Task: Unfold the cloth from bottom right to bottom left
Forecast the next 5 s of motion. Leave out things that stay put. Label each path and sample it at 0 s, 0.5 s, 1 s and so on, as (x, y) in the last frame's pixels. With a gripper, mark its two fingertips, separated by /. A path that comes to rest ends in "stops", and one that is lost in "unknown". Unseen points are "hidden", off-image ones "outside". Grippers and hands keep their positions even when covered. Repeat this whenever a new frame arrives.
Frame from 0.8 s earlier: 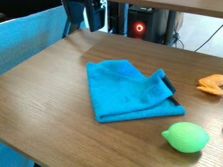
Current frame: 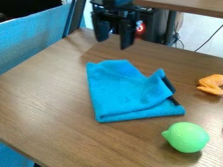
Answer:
blue cloth: (130, 92) (130, 92) (130, 92) (130, 92) (129, 92) (128, 92) (125, 95) (114, 93) (99, 93) (86, 98) (75, 105)
black robot gripper: (101, 41)/(124, 49) (122, 49)/(151, 59) (132, 68)/(162, 75) (140, 80)/(165, 87) (147, 86)/(162, 90) (138, 72)/(145, 75) (96, 68)/(102, 70) (55, 62)/(61, 65) (17, 63)/(23, 65) (3, 71)/(5, 72) (0, 52)/(2, 58)

